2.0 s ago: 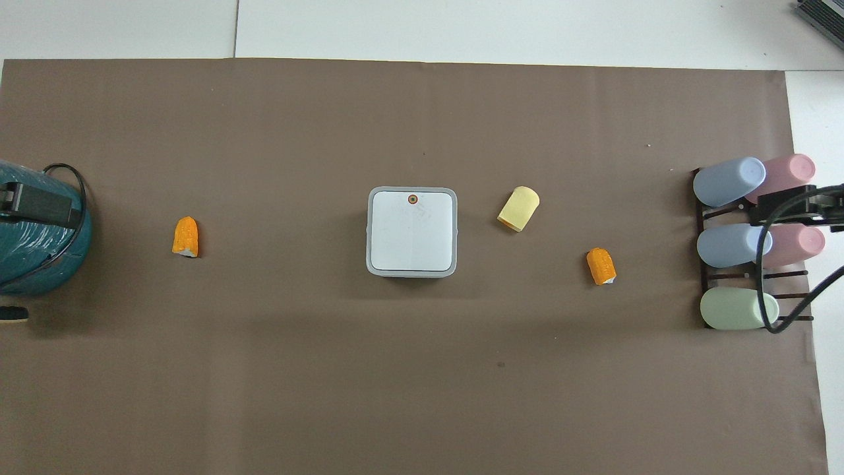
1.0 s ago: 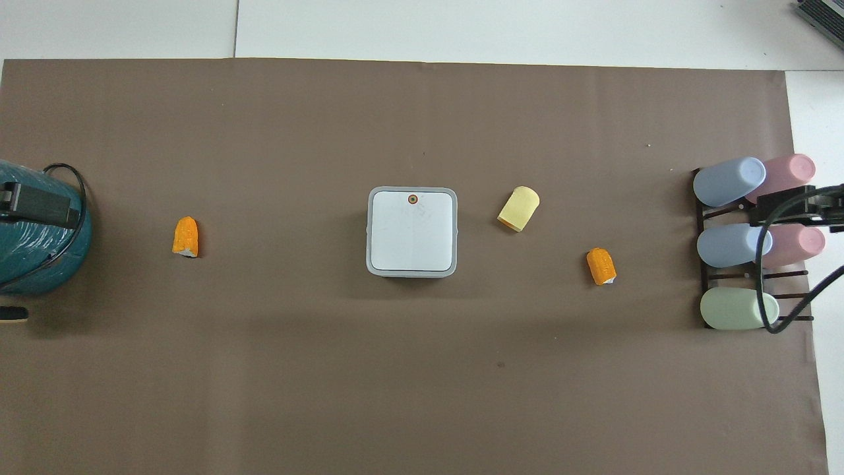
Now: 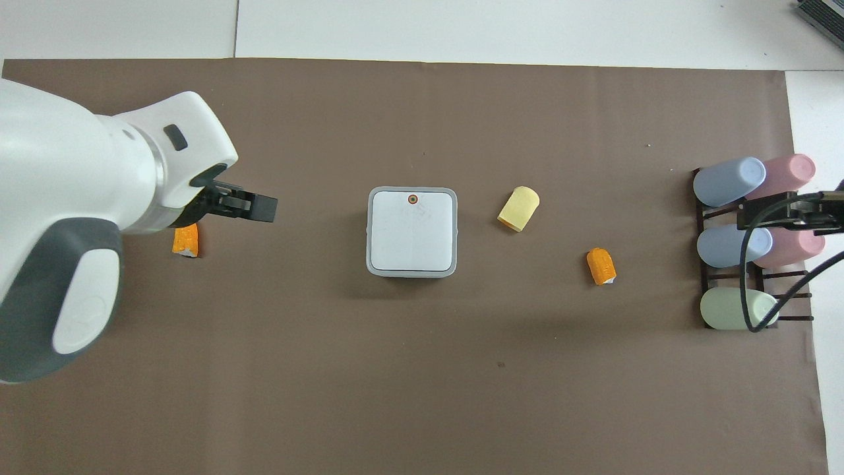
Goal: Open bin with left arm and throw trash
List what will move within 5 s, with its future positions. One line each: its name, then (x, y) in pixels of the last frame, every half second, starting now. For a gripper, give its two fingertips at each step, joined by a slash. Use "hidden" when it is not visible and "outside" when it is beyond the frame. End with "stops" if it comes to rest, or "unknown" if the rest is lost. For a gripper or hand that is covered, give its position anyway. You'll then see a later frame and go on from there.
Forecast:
white bin lid: (411, 231) (411, 231) (411, 231) (411, 231) (411, 231) (411, 231) (411, 251) (411, 259) stops
pale yellow food piece: (518, 208) (518, 208) (518, 208) (518, 208) (518, 208) (518, 208) (518, 208) (520, 203) (518, 188) (450, 197) (426, 209)
robot's left gripper: (285, 204)/(233, 193) (358, 195)/(347, 194) (393, 180)/(392, 180) (415, 197)/(414, 197) (413, 203)/(413, 202) (411, 206)/(411, 206) (356, 264)/(355, 264) (271, 240)/(269, 240) (226, 204)/(182, 205) (203, 205)/(150, 207) (198, 218)/(148, 221)
robot's right gripper: (815, 226)/(743, 221) (815, 226)/(743, 221) (751, 203)/(685, 200) (642, 172)/(593, 185) (568, 168)/(534, 197) (541, 190)/(509, 220) (536, 192)/(509, 221) (523, 205)/(516, 210) (505, 181)/(499, 181) (426, 212)/(419, 210) (425, 220)/(419, 218)

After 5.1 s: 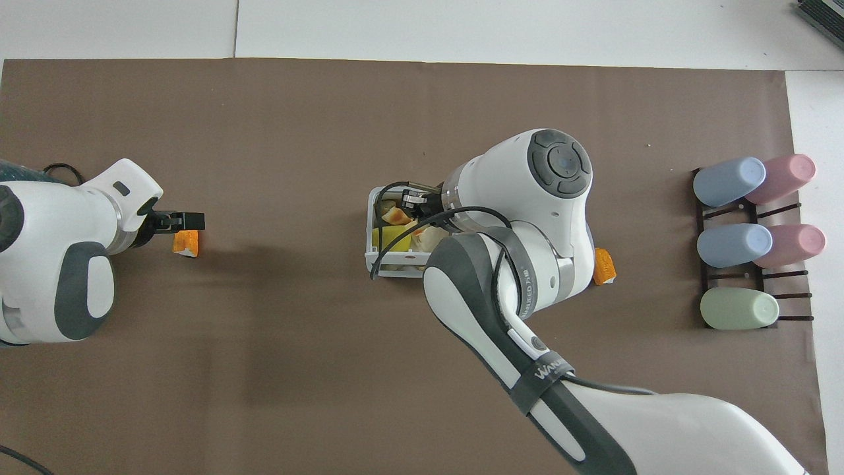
pale yellow food piece: (425, 211) (425, 218) (417, 228) (414, 231) (415, 232) (421, 240) stops
orange food piece: (186, 236) (186, 236) (186, 236) (183, 222) (174, 216) (158, 213) (201, 214) (281, 208) (365, 217) (397, 230) (394, 230)
robot's left gripper: (201, 220)/(152, 222) (204, 232)/(161, 234) (195, 234)/(178, 234) (185, 215)/(166, 215) (163, 208)/(142, 206) (166, 215)/(143, 213) (207, 215)/(184, 213) (327, 207)/(306, 207) (400, 220)/(378, 218) (407, 228)/(352, 225) (326, 233)/(267, 234)
robot's right gripper: (425, 221)/(418, 219) (417, 226)/(411, 224) (417, 226)/(408, 223) (414, 228)/(402, 224) (425, 226)/(388, 214) (430, 224)/(382, 209) (437, 221)/(388, 206) (564, 183)/(511, 167) (635, 224)/(586, 230) (632, 277)/(590, 291) (625, 284)/(588, 298)

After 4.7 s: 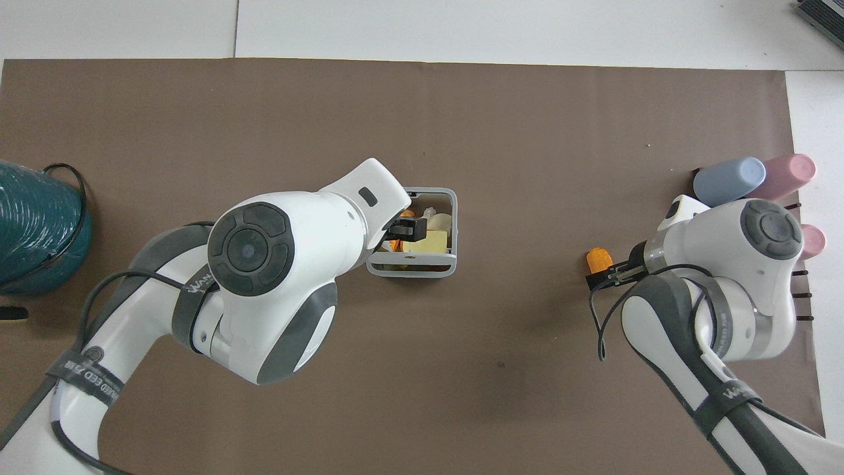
orange food piece: (601, 267) (601, 267) (601, 267) (600, 267) (580, 231) (500, 183) (429, 197) (416, 213) (413, 225) (413, 230) (415, 223)
robot's left gripper: (392, 238)/(336, 235) (285, 228)/(225, 230) (201, 201)/(131, 205) (165, 189)/(92, 192) (157, 188)/(84, 191) (113, 193)/(39, 191) (115, 203)/(42, 198) (110, 207)/(37, 202) stops
robot's right gripper: (630, 282)/(589, 296) (624, 279)/(587, 292) (620, 262)/(586, 275) (611, 267)/(591, 275) (597, 239)/(578, 242) (513, 187)/(493, 191) (441, 202)/(421, 207) (431, 227)/(412, 231) (429, 242)/(410, 247) (431, 242)/(413, 247) (437, 233)/(412, 240)

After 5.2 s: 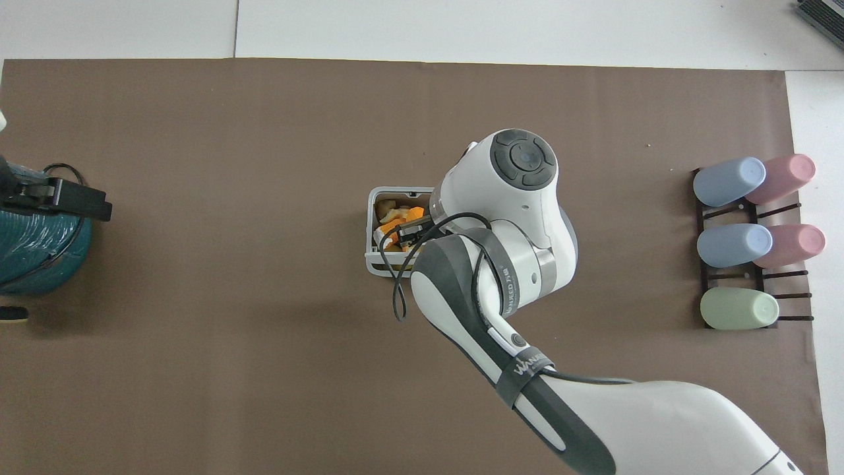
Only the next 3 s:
robot's right gripper: (441, 232)/(406, 241) (445, 223)/(398, 235) (512, 183)/(457, 192) (681, 171)/(620, 168) (818, 205)/(746, 193) (833, 229)/(759, 215) (826, 229)/(753, 219)

